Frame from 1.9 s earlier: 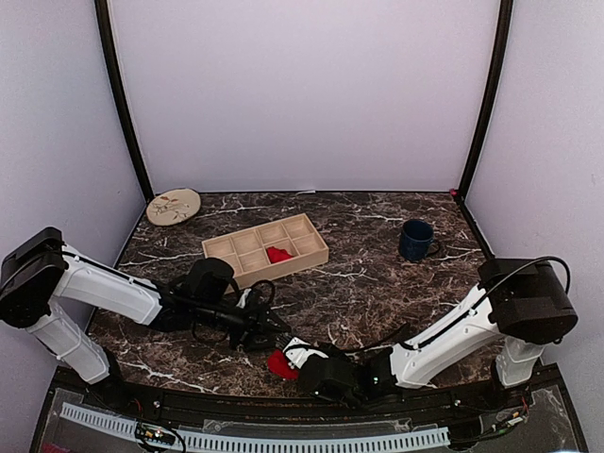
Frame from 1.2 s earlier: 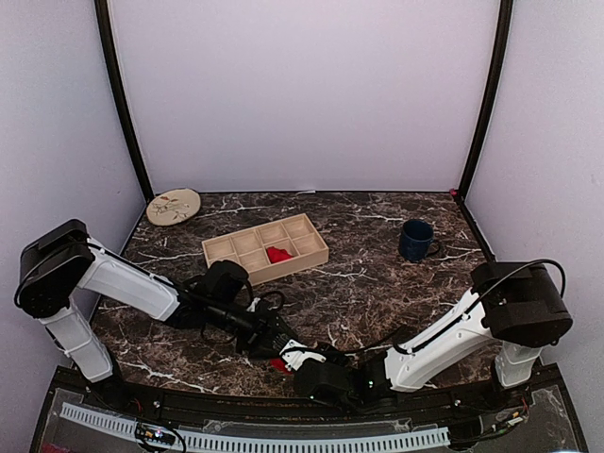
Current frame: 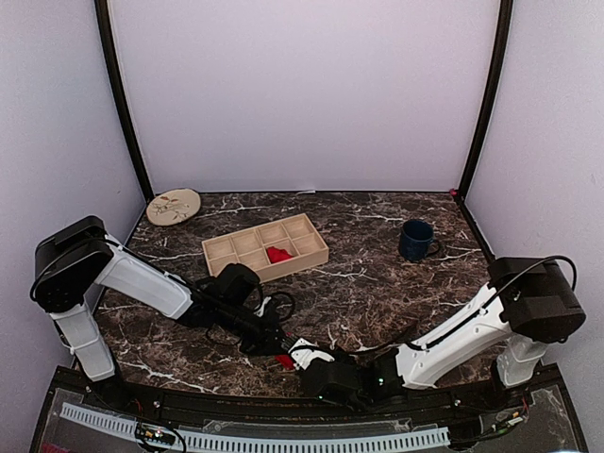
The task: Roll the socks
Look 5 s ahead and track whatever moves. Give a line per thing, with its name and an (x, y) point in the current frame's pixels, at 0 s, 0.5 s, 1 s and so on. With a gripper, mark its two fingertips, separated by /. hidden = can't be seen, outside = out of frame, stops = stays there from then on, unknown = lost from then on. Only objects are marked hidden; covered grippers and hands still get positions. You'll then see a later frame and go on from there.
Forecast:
red rolled sock: (289, 357) (295, 349) (294, 347) (291, 346) (290, 346) (289, 347) (288, 347) (289, 346) (291, 345) (291, 345) (297, 344)
robot's left gripper: (292, 349)/(293, 349) (292, 346)/(292, 346) (289, 346)/(290, 345) (289, 347)/(290, 347) (288, 348)/(289, 348) (287, 349)/(287, 349) (275, 350)/(280, 347) (248, 320)/(260, 311) (207, 290)/(223, 277) (204, 283)/(221, 272) (215, 277)/(218, 276)
robot's right gripper: (300, 364)/(310, 353) (302, 361)/(319, 346) (305, 340)/(322, 334) (295, 347)/(311, 345) (291, 348)/(306, 349) (293, 352)/(297, 352) (293, 351)/(295, 351) (298, 348)/(299, 347) (300, 348)/(302, 347) stops

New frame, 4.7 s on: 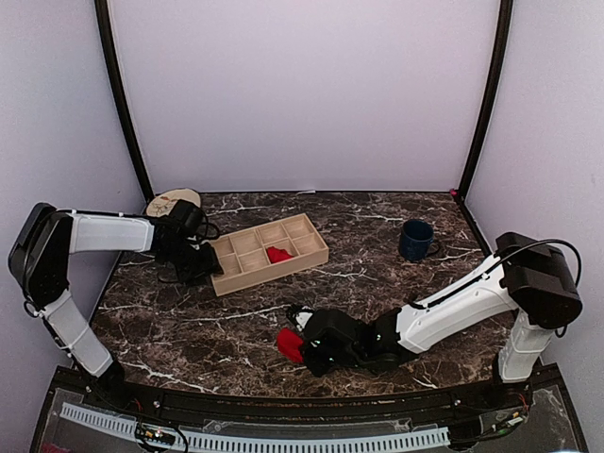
red rolled sock: (292, 345) (300, 344) (309, 340) (315, 333) (312, 322) (294, 300) (282, 286) (280, 289) (283, 294) stops
wooden compartment tray: (265, 252) (276, 253) (284, 258) (290, 273) (298, 285) (301, 288) stops
red rolled sock: (278, 256) (289, 258) (297, 264) (303, 279) (311, 290) hidden (320, 294) stops
robot's left gripper: (207, 281)/(223, 272) (219, 278)/(222, 277) (232, 286)/(234, 286) (227, 295)/(230, 294) (236, 317)/(244, 315) (242, 314)/(251, 311) (245, 306)/(253, 301) (242, 303)/(251, 298) (242, 301)/(250, 296) (247, 301)/(255, 296) (250, 301)/(258, 296)
robot's right gripper: (301, 349)/(303, 347) (307, 348)/(308, 347) (319, 345)/(320, 344) (326, 337)/(327, 336) (324, 328)/(325, 327) (307, 298)/(309, 296) (290, 290)/(291, 289) (289, 293)/(291, 292) (293, 290)/(294, 289) (298, 296)/(299, 295) (296, 300)/(297, 299)

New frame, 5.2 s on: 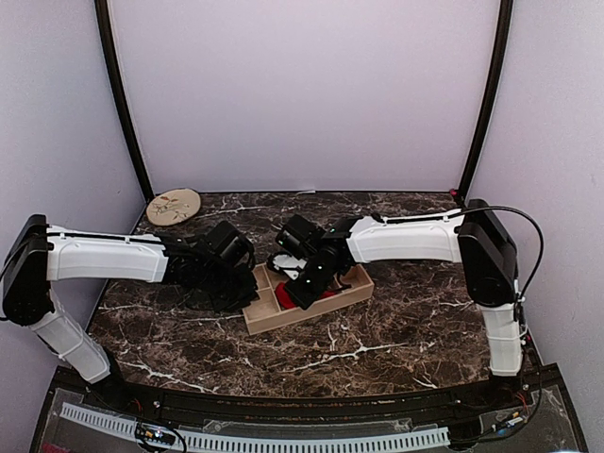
robot's right gripper: (295, 302)/(296, 301) (291, 314)/(292, 313) (292, 317)/(293, 316) (290, 319)/(292, 318) (294, 314)/(299, 309) (290, 314)/(301, 303) (286, 308)/(300, 296) (285, 307)/(294, 300) (285, 308)/(291, 304) (283, 307)/(300, 296) (279, 296)/(296, 286)

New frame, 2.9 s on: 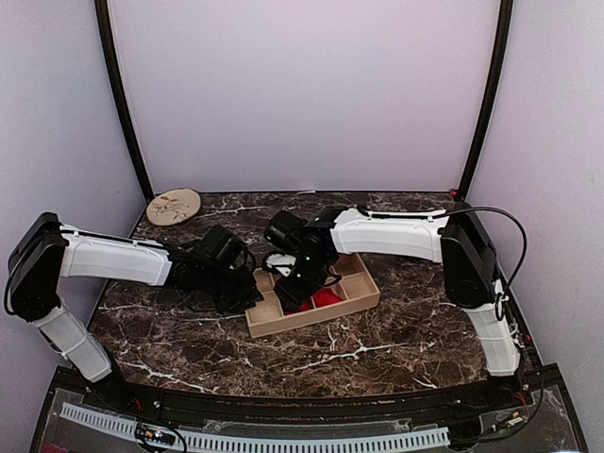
robot's right gripper: (286, 308)/(301, 296) (285, 307)/(296, 298) (286, 308)/(290, 305) (282, 308)/(299, 297) (279, 301)/(297, 290) (295, 287)/(312, 277) (310, 293)/(321, 287) (312, 292)/(317, 289) (316, 294)/(318, 293) (314, 296)/(319, 293) (312, 292)/(312, 292)

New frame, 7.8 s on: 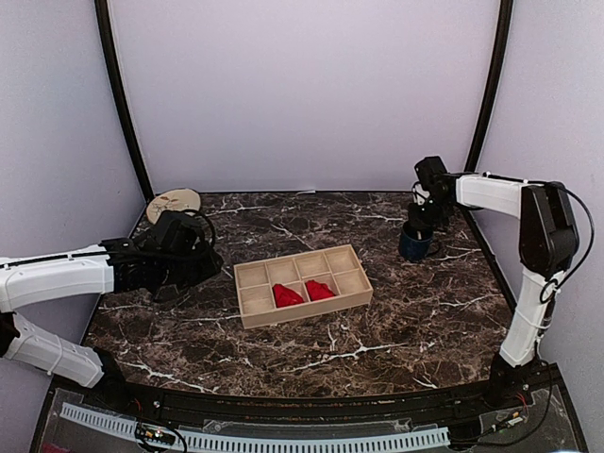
robot's left gripper: (211, 266)/(221, 260) (210, 266)/(220, 260) (195, 257)/(207, 249) (167, 249)/(183, 245) (166, 236)/(183, 235) (160, 234)/(178, 232) (162, 229)/(180, 228) (163, 228)/(180, 226) (163, 229)/(180, 228) stops
robot's right gripper: (418, 226)/(419, 226) (412, 227)/(422, 226) (423, 196)/(435, 197) (460, 214)/(476, 217) (472, 221)/(502, 230) (476, 236)/(505, 246) (475, 237)/(507, 252) (475, 240)/(507, 255) (470, 243)/(502, 257) stops

